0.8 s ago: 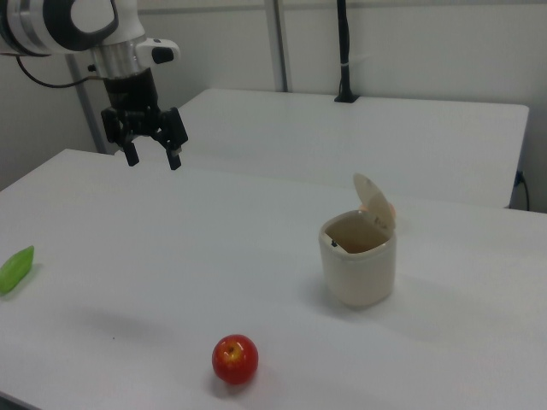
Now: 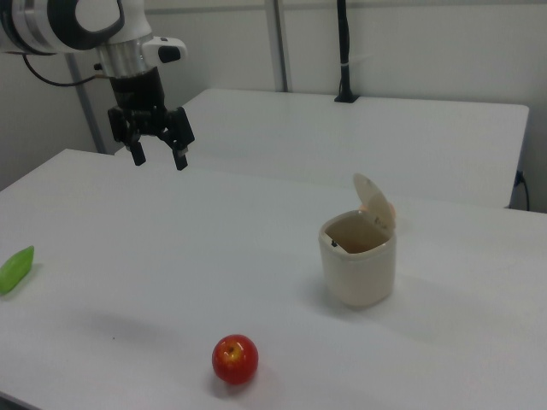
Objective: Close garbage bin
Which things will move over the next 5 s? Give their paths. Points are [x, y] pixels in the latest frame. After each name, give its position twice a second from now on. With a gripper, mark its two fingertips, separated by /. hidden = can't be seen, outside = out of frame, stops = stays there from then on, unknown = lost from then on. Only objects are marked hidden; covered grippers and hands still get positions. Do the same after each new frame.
cream garbage bin lid: [374, 202] [374, 202] [374, 202] [374, 202] [374, 202] [374, 202] [374, 203] [373, 203] [369, 209] [360, 223] [358, 230]
gripper: [184, 169]/[146, 165] [180, 171]/[151, 169] [167, 174]/[167, 174] [193, 176]/[193, 176] [275, 165]/[275, 165] [341, 164]/[341, 164] [372, 160]/[371, 160] [378, 171]/[378, 171] [369, 197]/[369, 196] [352, 222]/[351, 222] [347, 235]/[347, 235]

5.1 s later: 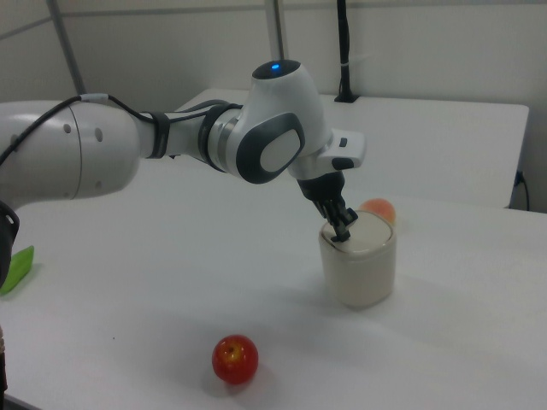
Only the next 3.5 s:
gripper: [347, 238]/[347, 237] [347, 239]/[347, 239] [347, 239]/[347, 239] [347, 238]/[347, 238] [289, 203]/[289, 203] [201, 183]/[201, 183] [154, 171]/[154, 171] [166, 173]/[140, 172]

